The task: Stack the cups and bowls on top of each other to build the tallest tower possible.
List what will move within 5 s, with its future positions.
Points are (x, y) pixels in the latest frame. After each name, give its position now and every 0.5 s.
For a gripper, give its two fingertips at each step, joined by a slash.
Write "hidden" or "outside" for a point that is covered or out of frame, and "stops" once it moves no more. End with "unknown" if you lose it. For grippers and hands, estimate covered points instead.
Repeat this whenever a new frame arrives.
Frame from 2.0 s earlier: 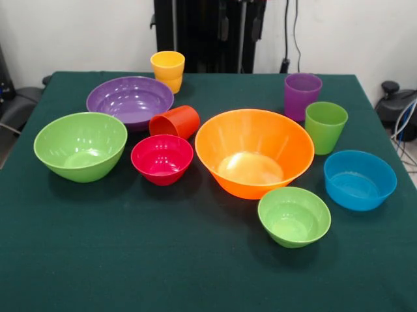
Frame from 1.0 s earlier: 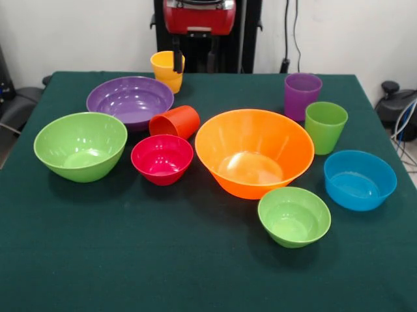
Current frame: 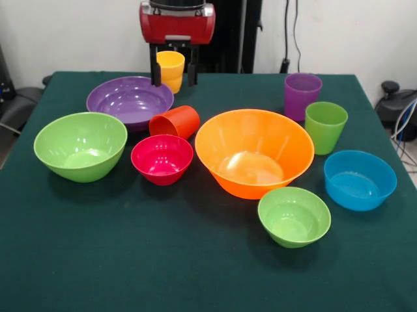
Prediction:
robot gripper: (156, 85)/(192, 85) (172, 100)/(207, 97) (191, 99)/(226, 95) (211, 77)/(245, 73) (253, 75)/(286, 70) (270, 84)/(301, 78) (268, 97)/(297, 92) (265, 94)/(295, 91) (274, 85)/(304, 82) (274, 89)/(304, 86) (264, 98)/(291, 94)

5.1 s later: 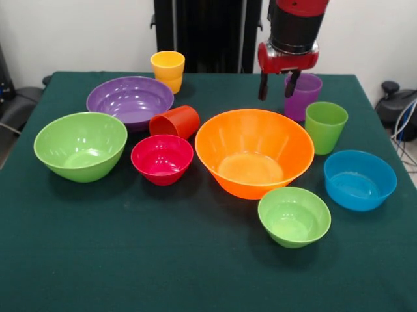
robot gripper: (262, 99)/(288, 96) (262, 97)/(288, 94) (271, 91)/(297, 88) (273, 88)/(300, 86) (270, 92)/(296, 89) (269, 94)/(294, 91) (270, 94)/(295, 91) (271, 93)/(295, 90) (274, 90)/(298, 87) (275, 82)/(300, 79) (274, 83)/(299, 80)

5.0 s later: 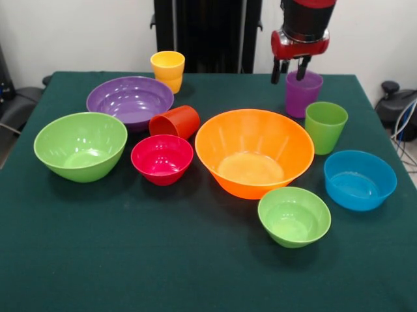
purple cup: (303, 94) (302, 92) (297, 87) (301, 88) (302, 88) (292, 88) (263, 90) (243, 89) (235, 82) (229, 70) (221, 57)
robot gripper: (274, 83)/(299, 80) (272, 86)/(297, 82) (272, 93)/(293, 91) (280, 97)/(287, 96) (281, 97)/(288, 96) (270, 96)/(278, 95) (242, 96)/(250, 95) (223, 95)/(230, 94) (214, 87)/(221, 86) (208, 76)/(215, 74) (199, 62)/(207, 61)

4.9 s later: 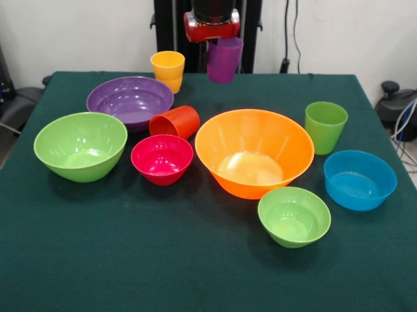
purple cup: (224, 60) (207, 44) (203, 44) (205, 44) (207, 44) (207, 45) (207, 46) (207, 47) (210, 48) (214, 51) (217, 61)
robot gripper: (203, 66)/(210, 64) (186, 49)/(194, 49) (184, 50)/(191, 49) (187, 51)/(194, 50) (189, 51)/(196, 50) (189, 51)/(196, 50) (189, 52)/(196, 52) (190, 53)/(197, 53) (191, 54)/(199, 54) (196, 59)/(203, 58) (198, 69)/(206, 67)

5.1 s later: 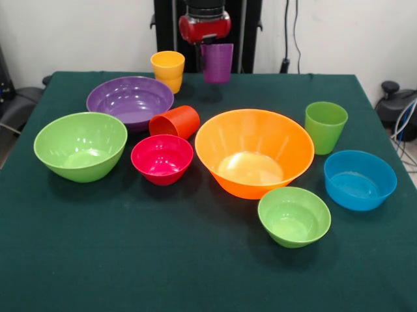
purple cup: (217, 63) (213, 63) (209, 62) (203, 60) (201, 60) (196, 72) stops
robot gripper: (199, 71)/(206, 70) (195, 70)/(202, 69) (190, 68)/(197, 67) (185, 66)/(192, 65) (182, 65)/(189, 64) (175, 64)/(194, 62) (173, 64)/(195, 61) (175, 62)/(196, 60) (174, 59)/(196, 57) (162, 53)/(186, 54) (144, 48)/(170, 50)

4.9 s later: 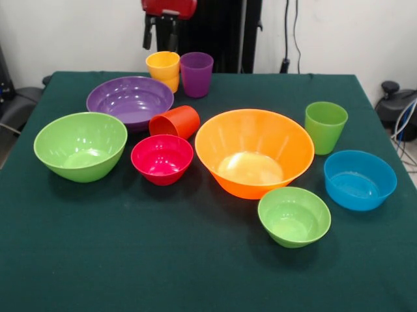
robot gripper: (146, 48)/(172, 51) (136, 46)/(163, 49) (149, 38)/(175, 40) (162, 28)/(188, 29) (171, 23)/(196, 23) (173, 24)/(198, 24) (175, 29)/(200, 29) (176, 34)/(200, 34) (173, 39)/(197, 39) (169, 41)/(193, 42) (162, 44)/(186, 45)

